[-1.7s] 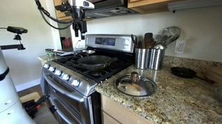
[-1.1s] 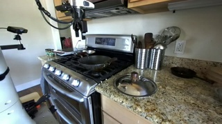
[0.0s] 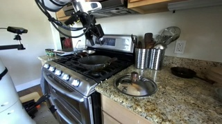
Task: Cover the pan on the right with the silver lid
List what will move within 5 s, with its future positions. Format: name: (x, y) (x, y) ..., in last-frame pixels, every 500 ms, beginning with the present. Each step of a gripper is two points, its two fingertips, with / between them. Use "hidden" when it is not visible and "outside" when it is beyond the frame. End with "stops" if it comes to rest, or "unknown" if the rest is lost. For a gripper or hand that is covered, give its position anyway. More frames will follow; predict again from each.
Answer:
gripper: (103, 44)/(94, 45) (112, 45)/(101, 46) (113, 46)/(102, 47) (123, 56)/(110, 55) (136, 63)/(121, 62) (140, 66)/(125, 65) (138, 72)/(123, 70) (141, 74)/(127, 73) (143, 79)/(129, 77) (142, 77)/(129, 76) (140, 78)/(133, 77)

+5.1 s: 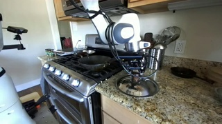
silver lid with wooden knob: (137, 85) (139, 78) (140, 68) (135, 54) (126, 46) (113, 48) (101, 51) (96, 54) (94, 57) (93, 59) (95, 59)
gripper: (140, 78)/(134, 77) (141, 76)/(134, 76) (144, 60)/(137, 61) (142, 43)/(135, 44) (129, 39)/(123, 40) (115, 41)/(109, 42) (103, 44)/(98, 45) (98, 49)/(93, 49) (97, 52)/(92, 52) (97, 53)/(92, 53) (98, 54)/(93, 54)

